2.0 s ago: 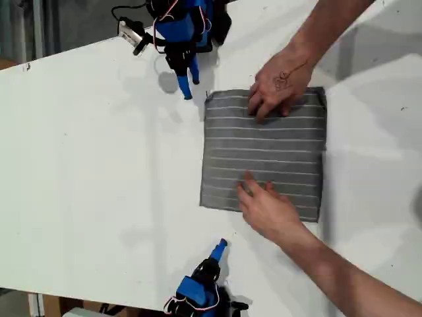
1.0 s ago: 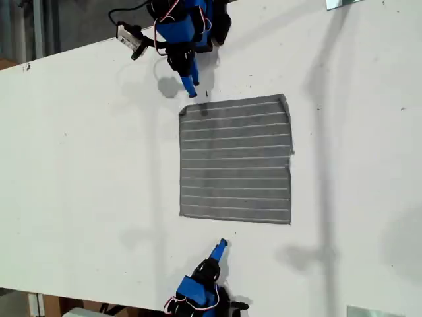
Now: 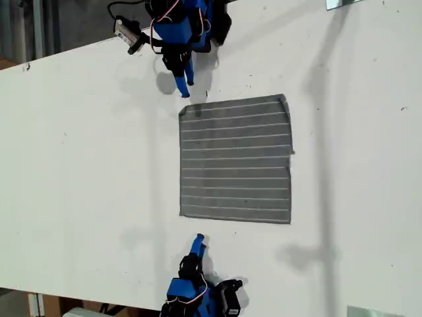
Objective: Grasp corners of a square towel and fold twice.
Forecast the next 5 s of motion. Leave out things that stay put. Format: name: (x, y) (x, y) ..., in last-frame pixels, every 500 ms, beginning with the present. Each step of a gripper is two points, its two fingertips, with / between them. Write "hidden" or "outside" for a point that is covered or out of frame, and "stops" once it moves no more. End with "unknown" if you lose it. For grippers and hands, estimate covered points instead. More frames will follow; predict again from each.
left gripper: (186, 96)/(191, 85) (197, 92)/(199, 87) (217, 99)/(215, 97) (252, 119)/(245, 116) (286, 92)/(281, 89) (297, 110)/(289, 104) (283, 106)/(277, 100) stops
right gripper: (200, 235)/(204, 246) (207, 239)/(211, 246) (210, 239)/(214, 246) (207, 234)/(213, 244) (208, 233)/(214, 243) (212, 231)/(218, 241) (215, 233)/(220, 243) (237, 228)/(239, 240) (259, 223)/(259, 238) (275, 215)/(274, 230) (287, 205)/(285, 219)

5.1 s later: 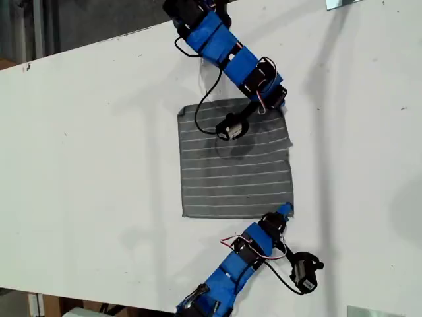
gray striped towel: (235, 159) (232, 159) (227, 160) (218, 162) (200, 160) (194, 159) (193, 158) (198, 159) stops
left gripper: (282, 106)/(278, 102) (278, 109)/(276, 107) (266, 111)/(264, 109) (233, 110)/(231, 109) (190, 113)/(191, 111) (181, 112)/(182, 110) (185, 109)/(186, 107) (205, 110)/(206, 107) (215, 115)/(212, 105) (214, 117)/(210, 100) (209, 117)/(206, 94)
right gripper: (289, 204)/(287, 217) (268, 206)/(271, 213) (260, 207)/(261, 212) (237, 213)/(239, 217) (188, 213)/(189, 217) (178, 211)/(179, 215) (179, 208)/(179, 212) (192, 209)/(192, 213) (197, 202)/(197, 215) (197, 204)/(197, 223) (194, 216)/(196, 235)

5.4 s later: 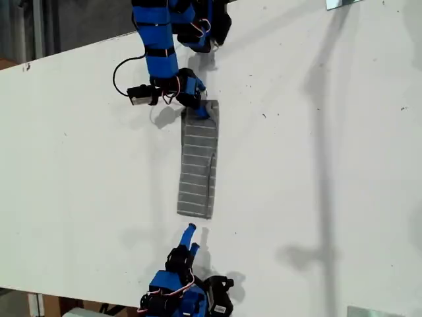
gray striped towel: (198, 159) (197, 148) (195, 136) (193, 125) (190, 116) (184, 117) (182, 129) (187, 135) (188, 140) stops
left gripper: (206, 118)/(204, 89) (201, 105)/(201, 85) (197, 92)/(198, 81) (192, 80)/(195, 76) (184, 75)/(187, 71) (168, 85)/(172, 81) (170, 124)/(172, 119) (177, 141)/(178, 133) (154, 132)/(153, 114) (194, 104)/(198, 89) (219, 91)/(221, 77)
right gripper: (193, 225)/(196, 245) (194, 229)/(199, 248) (195, 233)/(202, 251) (197, 236)/(205, 253) (197, 235)/(205, 252) (197, 235)/(206, 252) (198, 234)/(206, 252) (198, 234)/(207, 251) (197, 233)/(207, 249) (199, 232)/(209, 247) (204, 231)/(214, 246)

